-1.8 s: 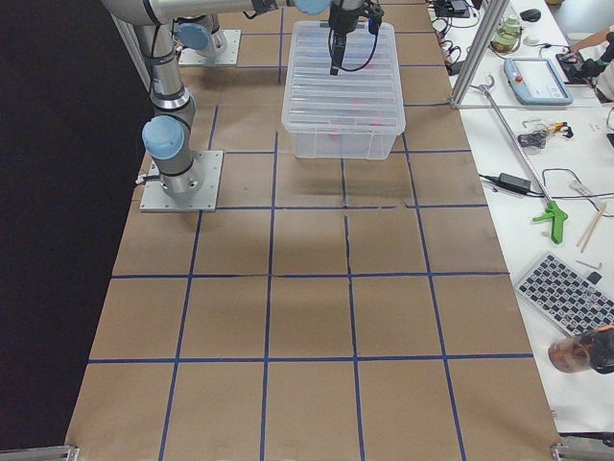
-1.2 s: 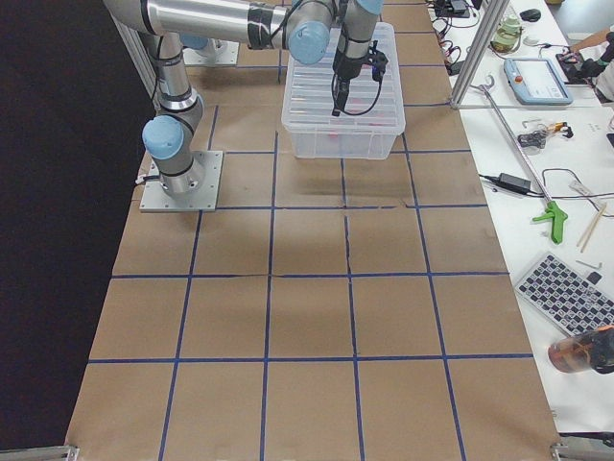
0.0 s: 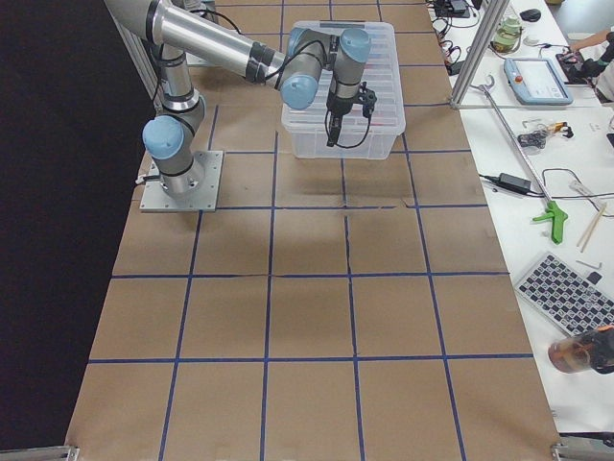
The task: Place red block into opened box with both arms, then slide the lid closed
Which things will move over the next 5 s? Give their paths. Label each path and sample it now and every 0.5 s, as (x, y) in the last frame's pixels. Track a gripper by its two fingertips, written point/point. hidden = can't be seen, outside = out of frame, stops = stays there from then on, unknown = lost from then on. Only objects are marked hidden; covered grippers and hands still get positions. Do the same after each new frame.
clear plastic box lid: (343, 77) (344, 77) (344, 79) (344, 84) (344, 92) (343, 100) (344, 106) (344, 112) (344, 116) stops
robot's left gripper: outside outside outside outside outside outside (350, 4)/(330, 4) (350, 22)/(331, 21) (350, 34)/(331, 32) (347, 39)/(332, 37) (345, 37)/(338, 37)
robot's right gripper: (332, 125)/(330, 145) (332, 127)/(331, 147) (333, 130)/(335, 151) (333, 138)/(337, 159) (333, 147)/(337, 169) (331, 156)/(335, 178) (330, 163)/(333, 186) (331, 172)/(333, 195) (330, 178)/(332, 202) (329, 178)/(330, 202) (324, 170)/(325, 194)

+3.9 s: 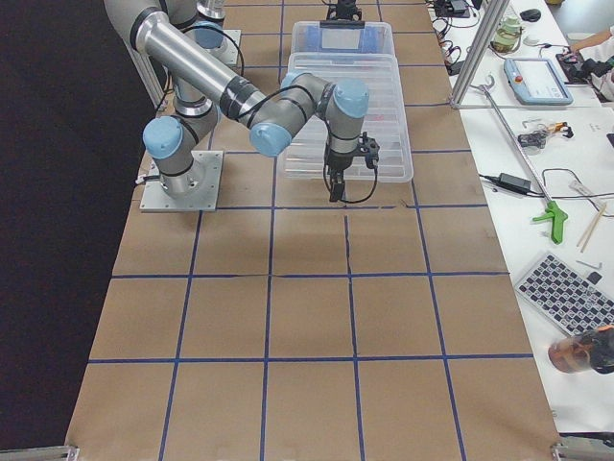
robot's left gripper: (350, 32)/(331, 30) (349, 38)/(331, 36) (344, 39)/(337, 38) (344, 26)/(336, 26) (337, 5)/(329, 4) outside (337, 10)/(329, 9) (338, 29)/(329, 29) (337, 47)/(329, 46) (335, 61)/(327, 60) (337, 69)/(329, 69)
robot's right gripper: (331, 177)/(333, 200) (330, 178)/(331, 202) (326, 175)/(327, 198) (324, 147)/(324, 170) (333, 96)/(332, 117) (334, 59)/(335, 78) (331, 53)/(331, 74) stops

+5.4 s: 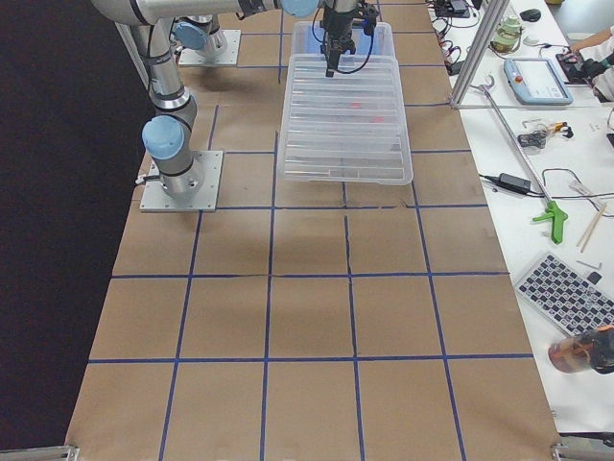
clear plastic box lid: (344, 118) (344, 118) (344, 118) (344, 118) (344, 118) (344, 118) (344, 118) (344, 118) (345, 116) (345, 110) (346, 105)
robot's left gripper: (341, 69)/(328, 69) (348, 52)/(328, 52) (345, 24)/(323, 22) (341, 3)/(319, 1) outside outside outside outside stops
robot's right gripper: (329, 56)/(329, 76) (329, 56)/(328, 76) (331, 61)/(330, 81) (337, 92)/(336, 114) (339, 144)/(339, 168) (334, 185)/(333, 210) (324, 196)/(322, 220) (322, 190)/(318, 215) (322, 182)/(319, 207) (324, 173)/(322, 198) (326, 167)/(325, 191)

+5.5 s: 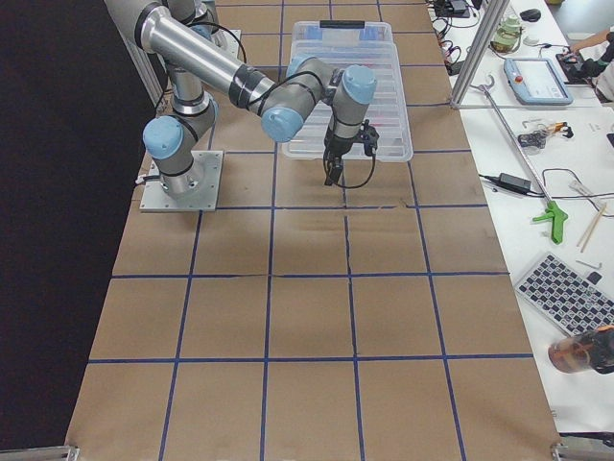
clear plastic box lid: (346, 100) (346, 94) (345, 88) (344, 83) (344, 79) stops
robot's right gripper: (327, 160)/(328, 184) (328, 153)/(328, 177) (327, 145)/(328, 168) (325, 138)/(325, 161) (324, 131)/(326, 153) (328, 126)/(330, 148) (335, 99)/(335, 121) (338, 58)/(337, 77) stops

